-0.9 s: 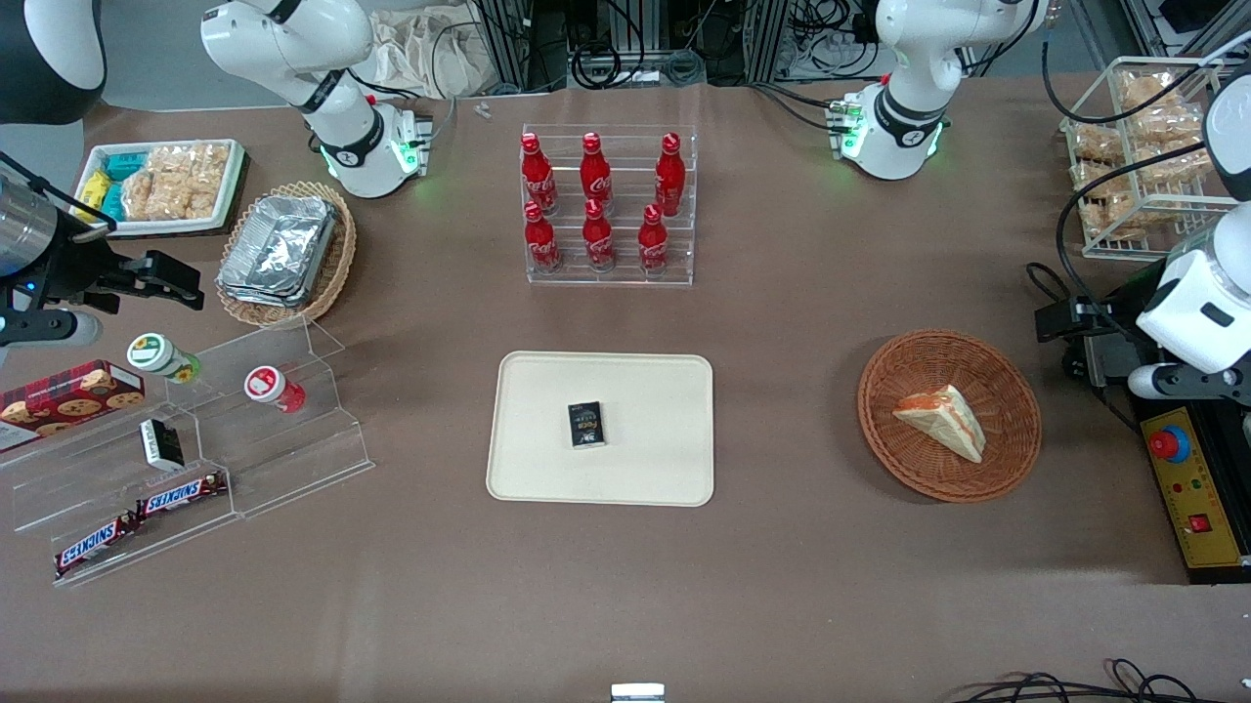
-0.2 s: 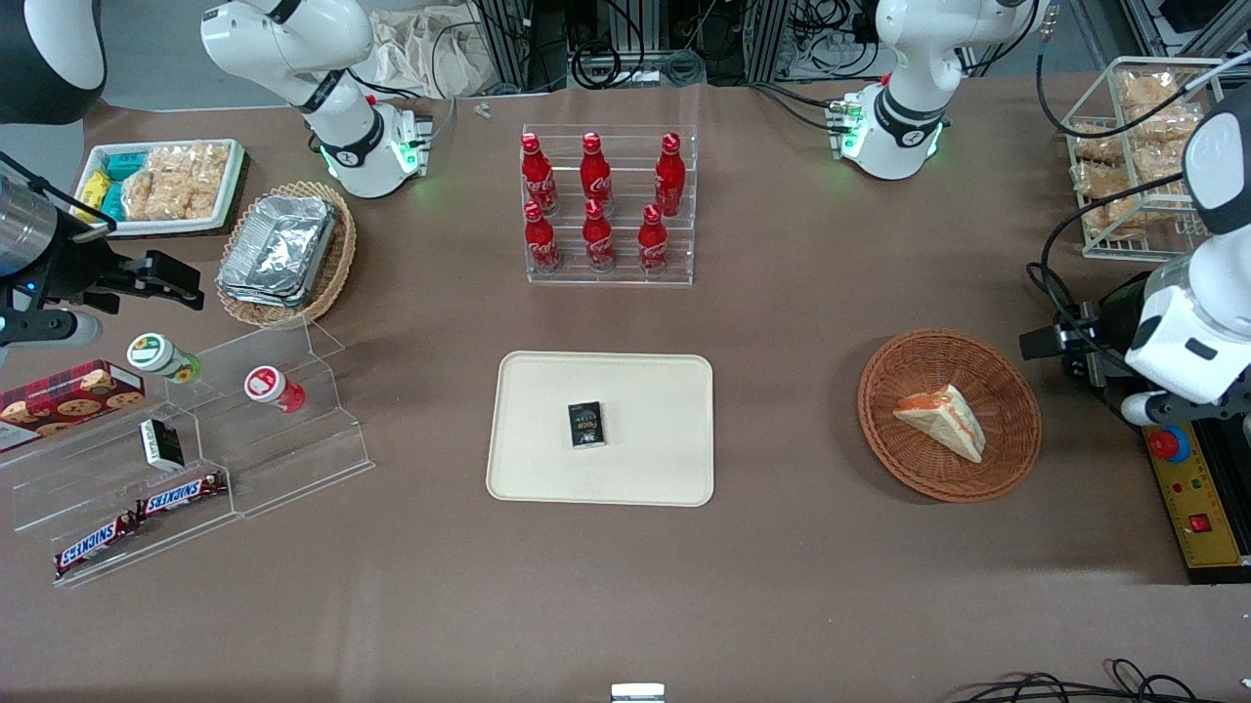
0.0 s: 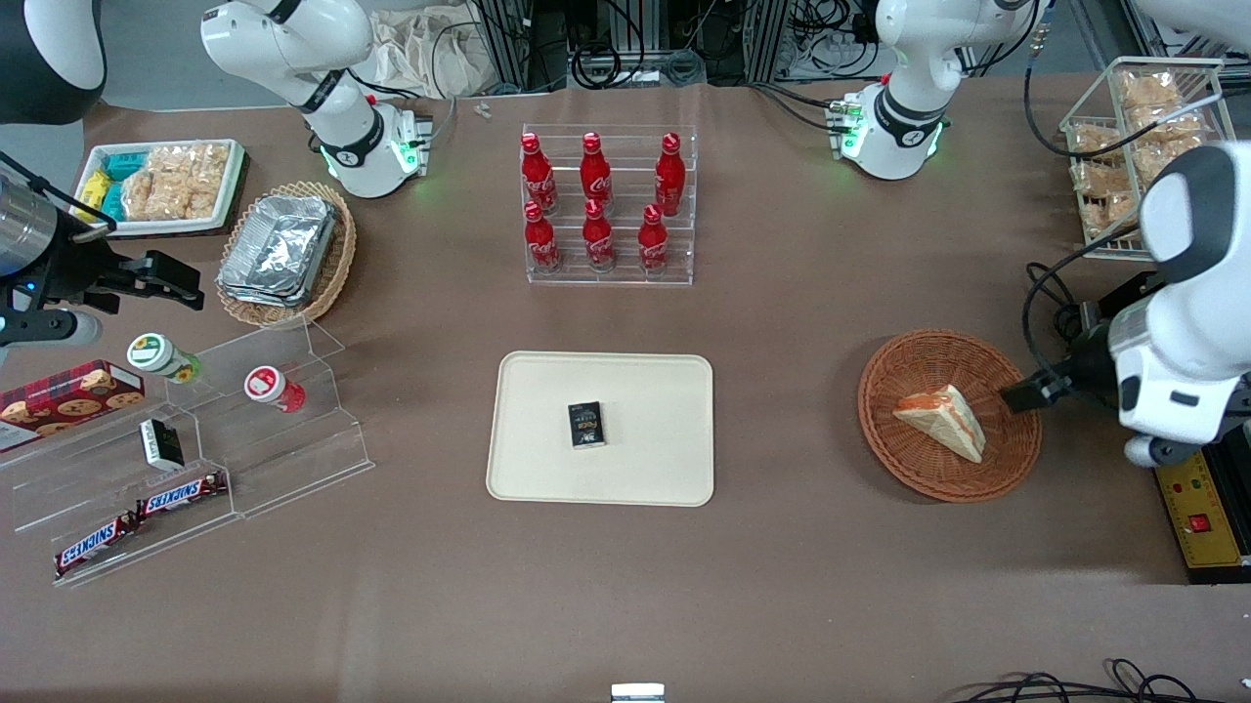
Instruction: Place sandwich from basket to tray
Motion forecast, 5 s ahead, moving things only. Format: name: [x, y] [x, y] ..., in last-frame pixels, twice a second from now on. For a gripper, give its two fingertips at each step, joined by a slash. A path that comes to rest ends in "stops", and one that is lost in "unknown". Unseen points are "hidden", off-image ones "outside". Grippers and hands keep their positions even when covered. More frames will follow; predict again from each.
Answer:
wrapped triangular sandwich: [944, 420] [944, 420] [944, 420] [944, 420] [941, 426] [948, 441] [974, 431] [872, 424] hidden hidden hidden
gripper: [1013, 405]/[1072, 373] [966, 442]/[1007, 402] [946, 450]/[982, 412] [939, 446]/[974, 410] [934, 449]/[960, 419] [949, 453]/[959, 440] [984, 444]/[992, 435] [869, 437]/[881, 430] [727, 433]/[736, 430] [688, 432]/[697, 430] [670, 437]/[689, 435]

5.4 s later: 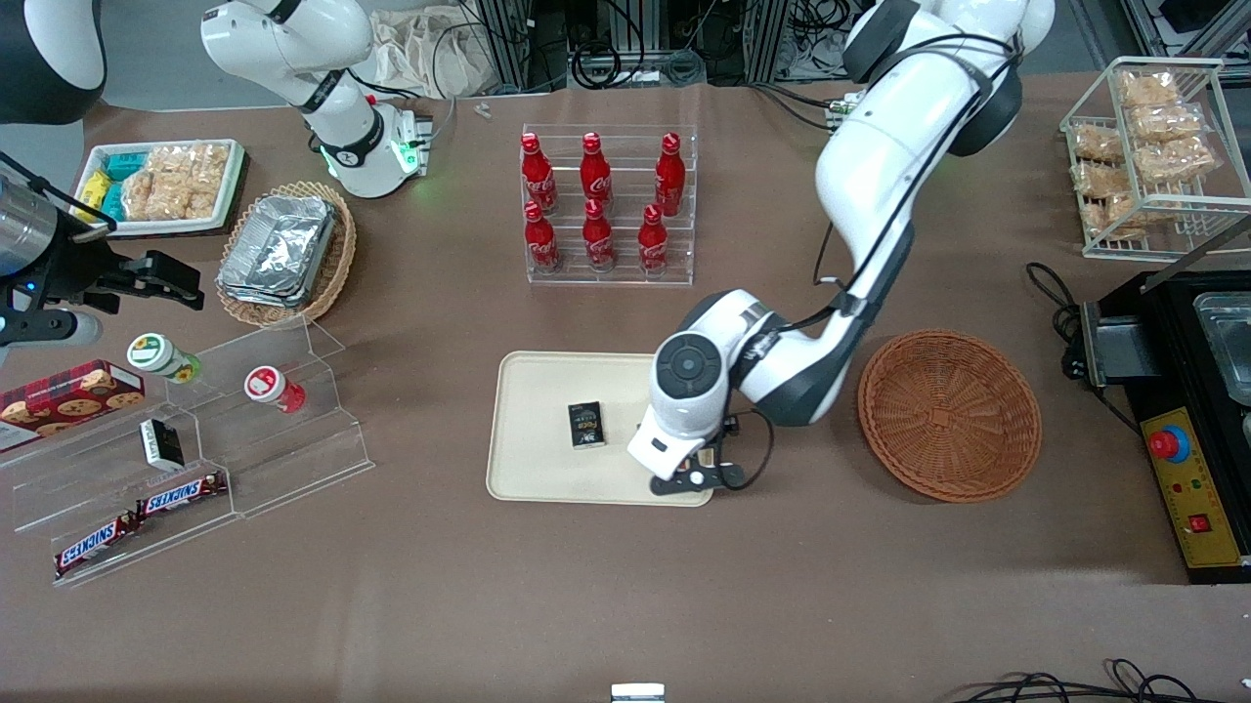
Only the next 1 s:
gripper: [662, 453]/[714, 445] [785, 455]/[848, 432] [910, 371]/[981, 358]

